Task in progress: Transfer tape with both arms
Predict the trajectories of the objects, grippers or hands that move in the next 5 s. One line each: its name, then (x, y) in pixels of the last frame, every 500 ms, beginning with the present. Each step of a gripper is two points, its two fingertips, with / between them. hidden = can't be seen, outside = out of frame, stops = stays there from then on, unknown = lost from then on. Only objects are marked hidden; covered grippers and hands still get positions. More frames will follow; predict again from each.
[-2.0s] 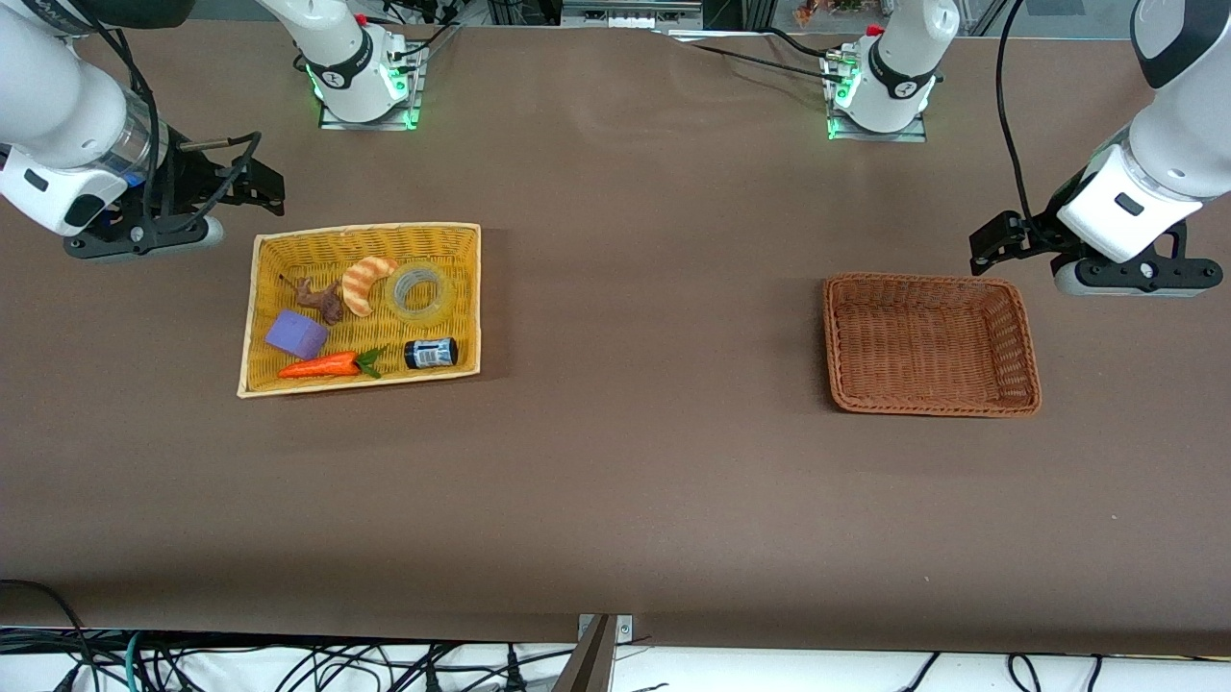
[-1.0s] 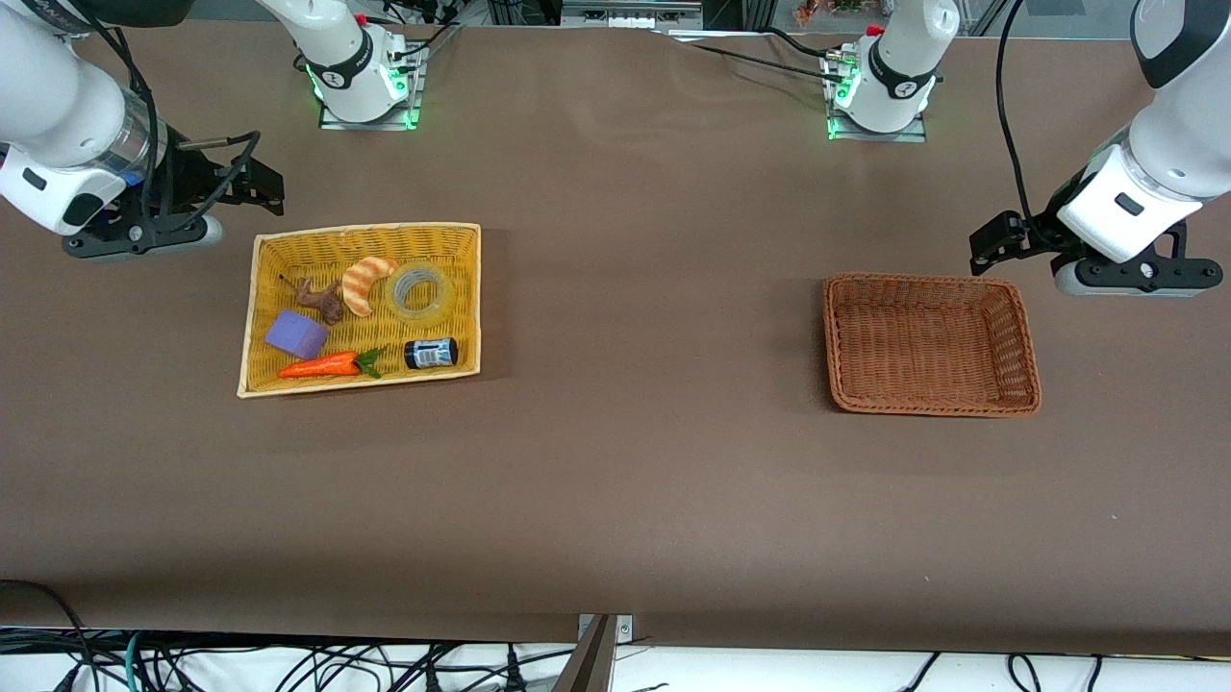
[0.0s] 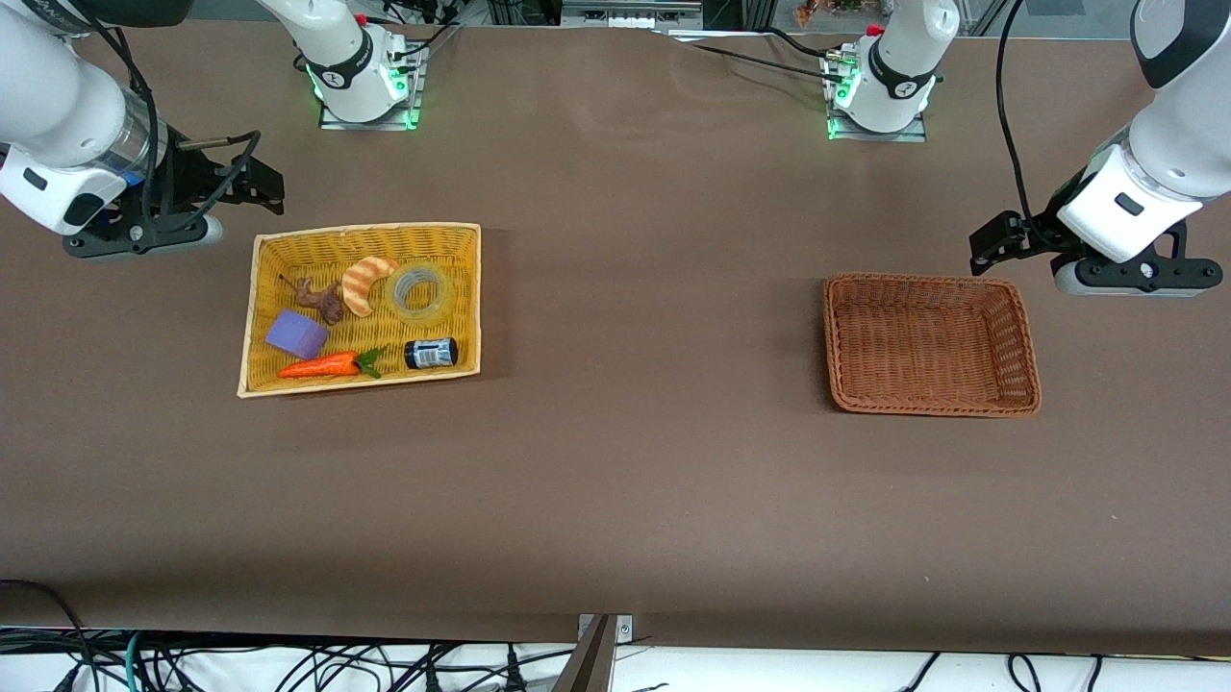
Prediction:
yellowish tape roll: (417, 292) (417, 292) (417, 292) (417, 292) (417, 292) (417, 292) (418, 293) (435, 300) (498, 298) (634, 285) (666, 290)
robot's right gripper: (204, 219)/(278, 208) (204, 219)/(278, 208) (204, 219)/(278, 207) (231, 238)/(301, 227) (353, 294)/(407, 283) (377, 290)/(425, 281) (393, 295)/(415, 291) (388, 307)/(400, 305) (462, 296)/(475, 295) (619, 272)/(631, 274) (637, 283)/(651, 287)

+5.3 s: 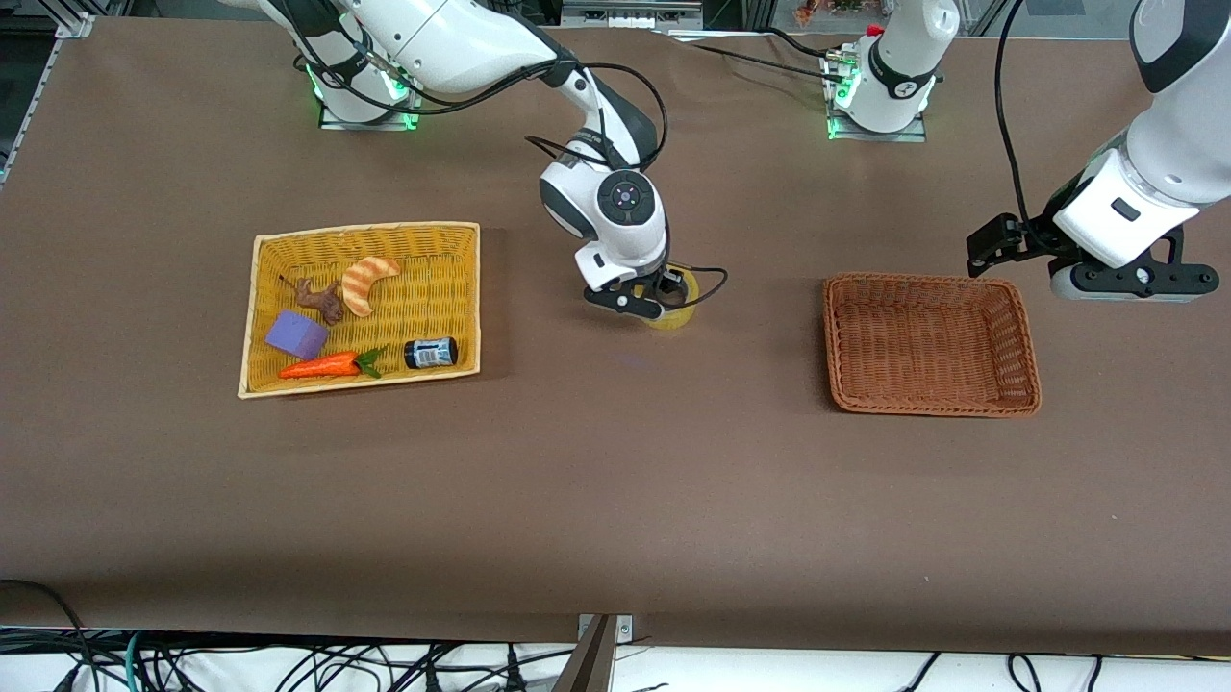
yellowish tape roll: (667, 296) (667, 296) (666, 296) (665, 296) (665, 297) (665, 297) (665, 298) (767, 317) (874, 336) (902, 343) (894, 345)
robot's left gripper: (973, 268)/(1048, 271) (974, 269)/(1049, 271) (914, 263)/(986, 272) (780, 259)/(842, 279) (696, 288)/(747, 310) (668, 274)/(713, 295) (682, 295)/(714, 310) (714, 313)/(724, 317) (891, 344)/(904, 349) (919, 359)/(932, 366) (914, 345)/(959, 369)
robot's right gripper: (635, 282)/(656, 288) (595, 286)/(644, 300) (378, 284)/(443, 283) (221, 258)/(289, 243) stops

